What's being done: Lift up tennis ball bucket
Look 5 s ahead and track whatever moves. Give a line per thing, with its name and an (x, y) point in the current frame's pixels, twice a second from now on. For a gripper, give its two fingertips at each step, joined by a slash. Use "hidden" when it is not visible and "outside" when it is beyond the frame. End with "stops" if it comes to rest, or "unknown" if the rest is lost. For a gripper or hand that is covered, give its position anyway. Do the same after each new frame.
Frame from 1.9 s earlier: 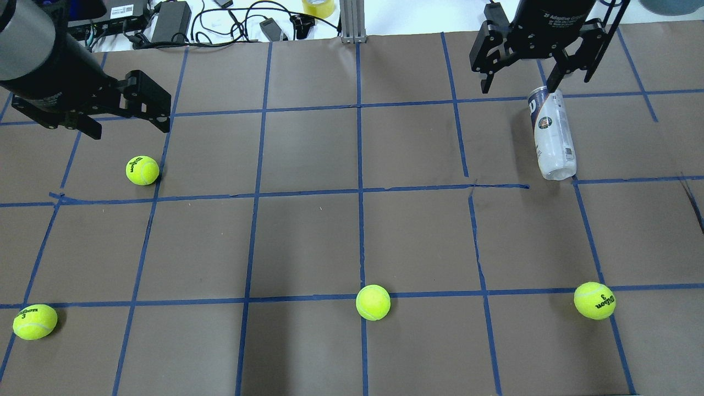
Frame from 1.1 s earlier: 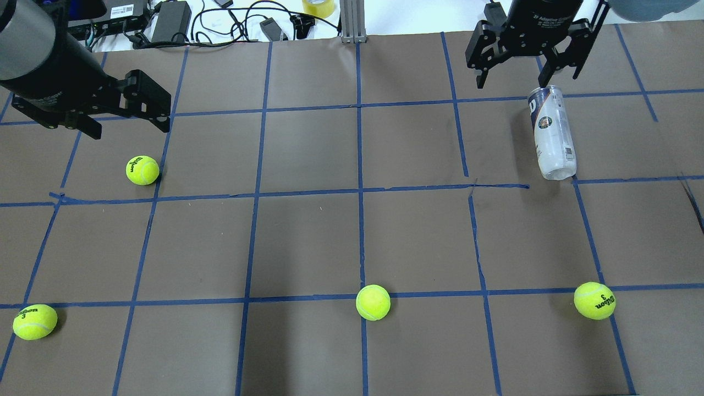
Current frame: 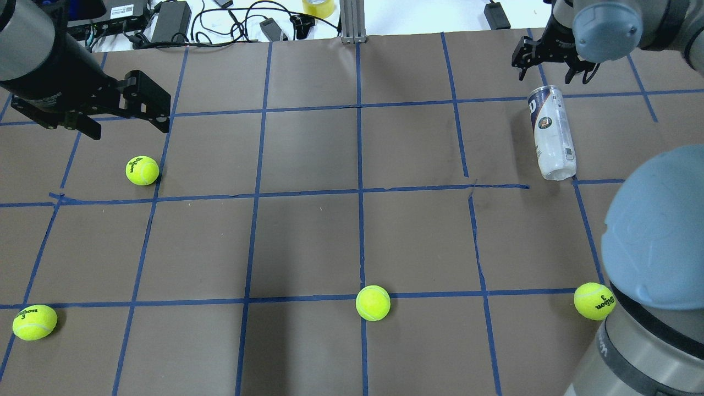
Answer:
white tennis ball can: (552, 133) (552, 133) (552, 133) (552, 133) (553, 134) (544, 127) (508, 121) (444, 137) (387, 162) (375, 166) (348, 172)
robot's right gripper: (524, 76)/(567, 80) (532, 93)/(571, 93) (527, 101)/(565, 99) (524, 107)/(561, 104) (526, 110)/(558, 107) (520, 99)/(549, 96) (477, 91)/(505, 84) (411, 105)/(441, 97) (349, 133)/(377, 119) (330, 147)/(351, 124) (304, 169)/(316, 142)

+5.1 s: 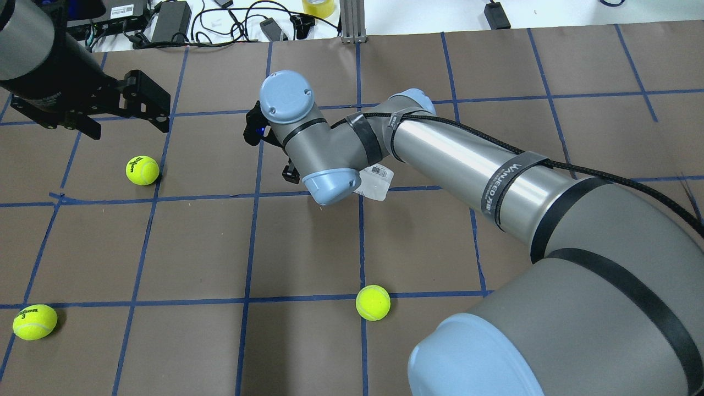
white tennis ball can: (343, 174) (332, 177) (323, 178) (318, 178) stops
robot's left gripper: (102, 133)/(165, 126) (102, 133)/(165, 126) (101, 133)/(165, 126) (107, 135)/(170, 128) (133, 134)/(189, 124) (187, 129)/(221, 116) (230, 151)/(253, 137) (243, 158)/(261, 143) (254, 179)/(271, 163) (270, 180)/(285, 163) (277, 178)/(290, 165)
robot's right gripper: (301, 172)/(311, 144) (292, 186)/(295, 157) (283, 195)/(282, 166) (279, 200)/(279, 164) (278, 190)/(280, 154) (303, 164)/(308, 127) (353, 130)/(363, 95) (398, 116)/(416, 84) (422, 107)/(458, 83) (502, 113)/(547, 98) (528, 93)/(587, 79)

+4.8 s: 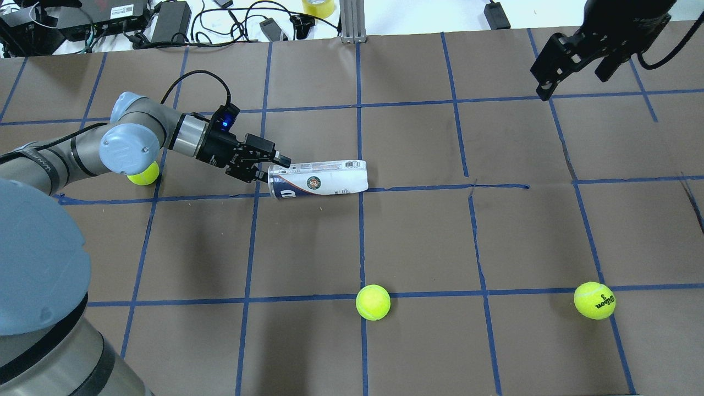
white tennis ball can: (318, 178) (316, 175) (305, 163) (308, 140) (303, 126) (292, 117) (285, 111) (292, 115) (297, 113) stops
robot's left gripper: (274, 179)/(289, 163) (283, 172)/(288, 168) (279, 149)/(280, 147) (290, 119)/(292, 118) (292, 111)/(295, 110) (285, 105)/(288, 105) (292, 97)/(295, 98) (300, 104)/(302, 105) (297, 102)/(307, 106) (283, 79)/(319, 93) (261, 44)/(310, 62)
robot's right gripper: (540, 96)/(595, 79) (496, 96)/(557, 84) (489, 89)/(550, 79) (485, 86)/(545, 78) (481, 83)/(542, 77) (491, 89)/(552, 84) (494, 111)/(557, 109) (495, 104)/(560, 106) stops

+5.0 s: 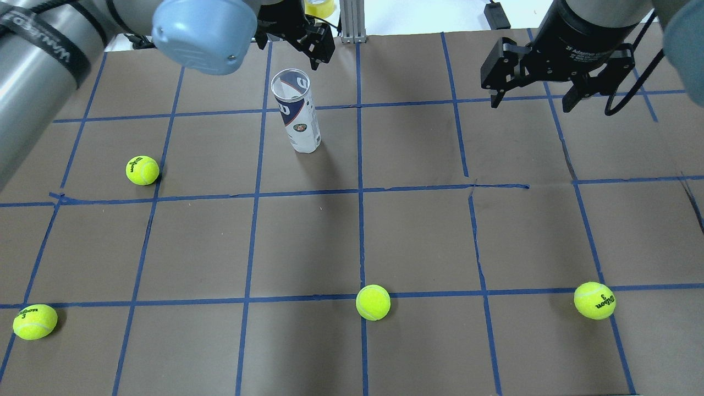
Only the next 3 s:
robot's left gripper: (263, 45)/(312, 64) (238, 71)/(293, 88) (177, 99)/(242, 105) (133, 88)/(201, 84) (134, 91)/(202, 87) stops

